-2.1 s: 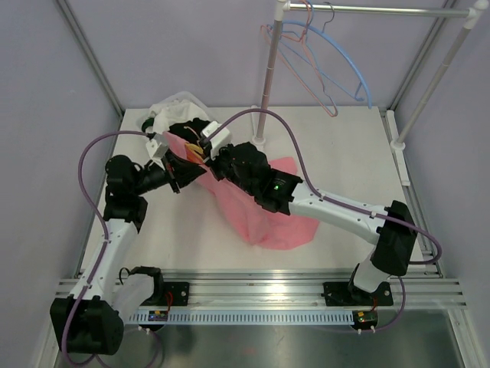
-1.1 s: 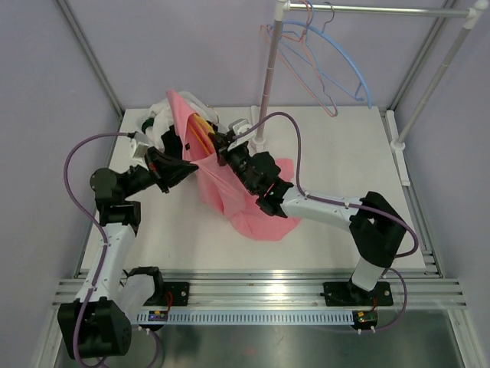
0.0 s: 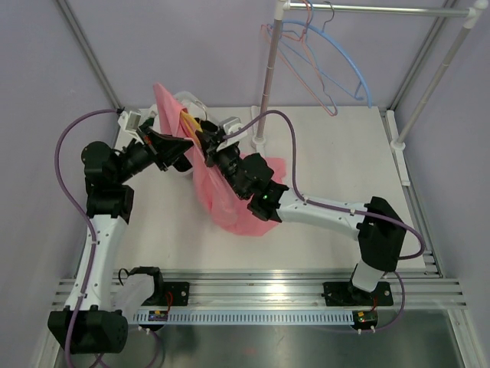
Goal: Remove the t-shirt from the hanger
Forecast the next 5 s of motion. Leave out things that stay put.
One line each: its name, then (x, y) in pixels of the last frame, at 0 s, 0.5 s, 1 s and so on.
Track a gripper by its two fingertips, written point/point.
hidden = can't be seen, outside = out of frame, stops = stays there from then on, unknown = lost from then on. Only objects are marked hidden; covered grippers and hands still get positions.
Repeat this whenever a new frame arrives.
pink t-shirt: (222, 173) (228, 181) (243, 204) (253, 209) (253, 209) (251, 206) (251, 204) (250, 204) (248, 203) (249, 204) (253, 207)
yellow hanger: (198, 143) (206, 153) (224, 184) (237, 186) (237, 184) (236, 180) (235, 178) (232, 177) (229, 176) (230, 177) (241, 181)
robot's left gripper: (192, 140)/(192, 140) (187, 141)/(187, 141) (182, 141)/(191, 147) (191, 147)/(203, 159) (201, 151)/(217, 165) (202, 153)/(217, 167) (202, 154)/(214, 162) (201, 154)/(216, 166) (208, 159)/(212, 161) (205, 159)/(206, 159) (201, 150)/(201, 150)
robot's right gripper: (199, 131)/(199, 131) (205, 139)/(206, 138) (221, 170)/(222, 170) (236, 170)/(237, 170) (233, 170)/(233, 169) (230, 166)/(231, 165) (228, 163)/(229, 163) (225, 164)/(225, 164) (223, 164)/(224, 164) (225, 166)/(225, 166) (237, 174)/(238, 174)

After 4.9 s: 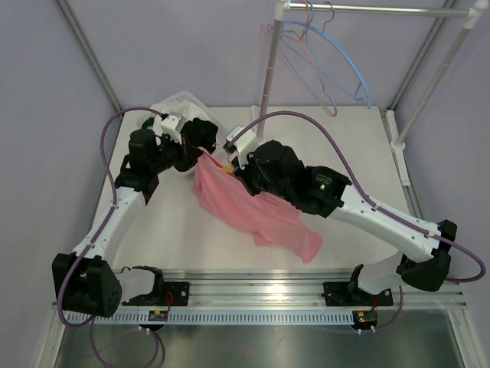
pink t-shirt: (253, 207) (255, 209) (256, 207) (264, 210) (268, 213) (266, 209) (261, 201) (261, 201) (264, 206) (262, 203) (260, 202)
yellow hanger: (240, 181) (246, 181) (250, 177) (256, 184) (262, 186) (260, 178) (257, 154) (254, 142) (248, 139) (251, 137) (264, 130)
robot's left gripper: (201, 151)/(201, 151) (201, 151)/(202, 151) (201, 151)/(201, 151) (208, 153)/(208, 153) (213, 154)/(213, 154) (215, 154)/(215, 154) (216, 155)/(216, 156) (231, 172)/(231, 172) (250, 205)/(250, 205) (256, 229)/(256, 230) (255, 236)/(255, 238)
robot's right gripper: (236, 174)/(237, 174) (244, 173)/(245, 172) (247, 169)/(247, 168) (252, 175)/(252, 175) (260, 178)/(260, 178) (260, 170)/(261, 169) (268, 155)/(268, 155) (273, 144)/(274, 144) (260, 143)/(261, 142) (265, 141)/(265, 140) (275, 133)/(275, 132)

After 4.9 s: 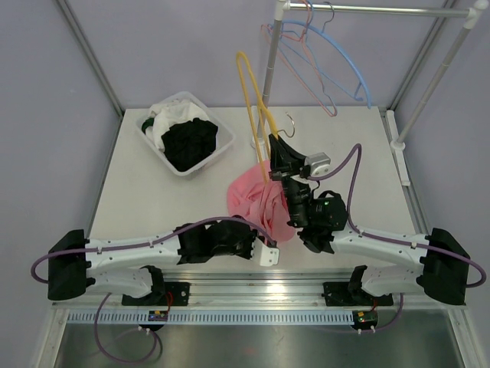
pink t-shirt: (260, 202) (261, 202) (262, 202) (259, 205) (257, 211) (261, 205) (264, 205) (266, 205) (266, 207) (267, 205) (267, 200)
yellow hanger: (263, 130) (266, 127) (262, 125) (253, 125) (253, 122) (268, 120) (297, 140) (308, 156) (301, 161) stops
robot's left gripper: (256, 237)/(256, 237) (247, 209)/(250, 235) (245, 197)/(256, 225) (253, 215)/(253, 215) (260, 248)/(260, 248) (256, 248)/(256, 248) (253, 211)/(254, 211) (246, 193)/(254, 217) (253, 211)/(254, 237) (257, 206)/(262, 229) (265, 197)/(273, 217)
robot's right gripper: (274, 133)/(274, 133) (278, 130)/(279, 130) (273, 128)/(274, 128) (263, 126)/(263, 126) (261, 119)/(261, 119) (271, 113)/(271, 113) (314, 131)/(314, 131) (329, 145)/(330, 145) (306, 149)/(307, 148) (312, 148)/(313, 148) (313, 149)/(314, 148)

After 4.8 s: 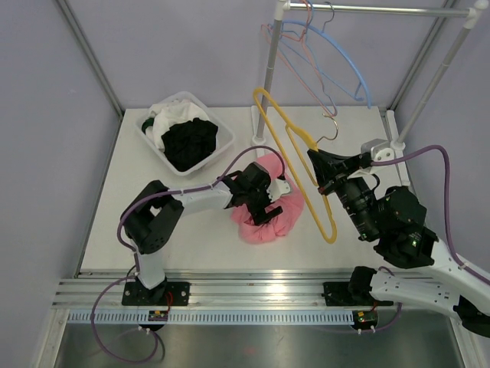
pink t-shirt: (269, 202) (264, 197) (259, 191) (254, 186) (205, 126) (177, 93) (188, 112) (198, 134) (203, 141) (202, 141) (200, 137)
yellow hanger: (301, 161) (303, 162) (304, 162) (306, 163) (304, 163) (304, 163) (305, 163) (305, 163) (305, 163) (315, 159) (344, 147)
robot's left gripper: (260, 199)/(268, 221) (272, 207)/(274, 212) (263, 215)/(263, 216) (234, 170)/(234, 171) (172, 75)/(174, 76) (169, 69)/(170, 69) (186, 96)/(187, 97) (203, 134)/(204, 135) (203, 138)/(212, 141) (190, 127)/(211, 135) (186, 134)/(211, 145)
robot's right gripper: (311, 149)/(312, 149) (320, 148)/(320, 148) (320, 150)/(321, 150) (318, 150)/(319, 150) (317, 150)/(318, 150) (312, 151)/(313, 150) (316, 151)/(317, 150) (316, 151)/(317, 150) (316, 151)/(317, 151) (318, 151)/(319, 150) (335, 148)/(336, 148)

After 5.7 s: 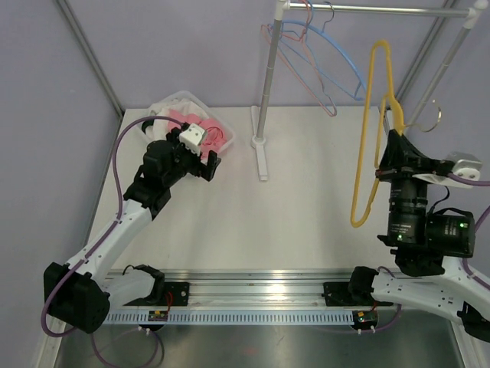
yellow hanger: (381, 132) (394, 129) (402, 119) (392, 106) (366, 104) (355, 106) (356, 110) (352, 121) (353, 128) (364, 118) (364, 90)
blue plastic hanger: (325, 60) (325, 60) (325, 60) (325, 60) (318, 61) (310, 64) (312, 65) (321, 60) (328, 60) (326, 63) (324, 65)
pink wire hanger: (300, 63) (300, 63) (300, 63) (300, 63) (296, 63) (290, 65) stops
blue wire hanger: (304, 61) (304, 61) (304, 61) (304, 61) (300, 62) (294, 64) (294, 65) (295, 66) (302, 63) (301, 64) (297, 64)
robot's left gripper: (197, 144)/(221, 159) (200, 145)/(223, 160) (201, 147)/(224, 162) (201, 146)/(224, 162) (204, 149)/(226, 165) stops
robot's right gripper: (393, 129)/(394, 129) (410, 123)/(411, 124) (413, 103)/(414, 103) (397, 85)/(398, 85) (368, 76)/(369, 76) (353, 81)/(354, 80) (364, 87)/(365, 87) (359, 95)/(360, 95) (363, 107)/(363, 107) (370, 107)/(371, 107) (369, 63)/(370, 62)

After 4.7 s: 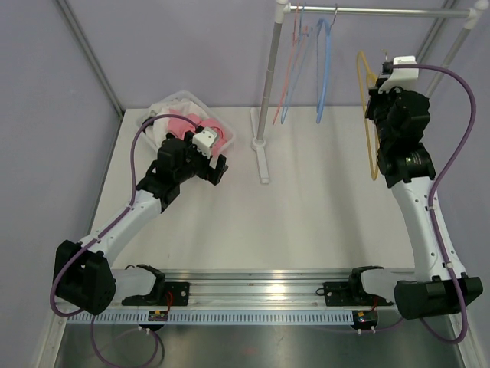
yellow hanger: (371, 111) (358, 80) (347, 69) (339, 71) (343, 81) (351, 90) (356, 85) (349, 63) (340, 61) (335, 64) (334, 69)
blue plastic hanger: (324, 64) (321, 64) (314, 61) (309, 62) (309, 64) (310, 65) (313, 64) (314, 64) (319, 63) stops
robot's right gripper: (375, 89)/(376, 89) (363, 53)/(364, 53) (355, 43)/(356, 43) (345, 46)/(346, 46) (350, 55)/(351, 55) (360, 64)/(361, 64) (368, 59)/(369, 59) (355, 31)/(357, 31) (343, 31)/(344, 31) (338, 41)/(339, 41) (335, 47)/(340, 47)

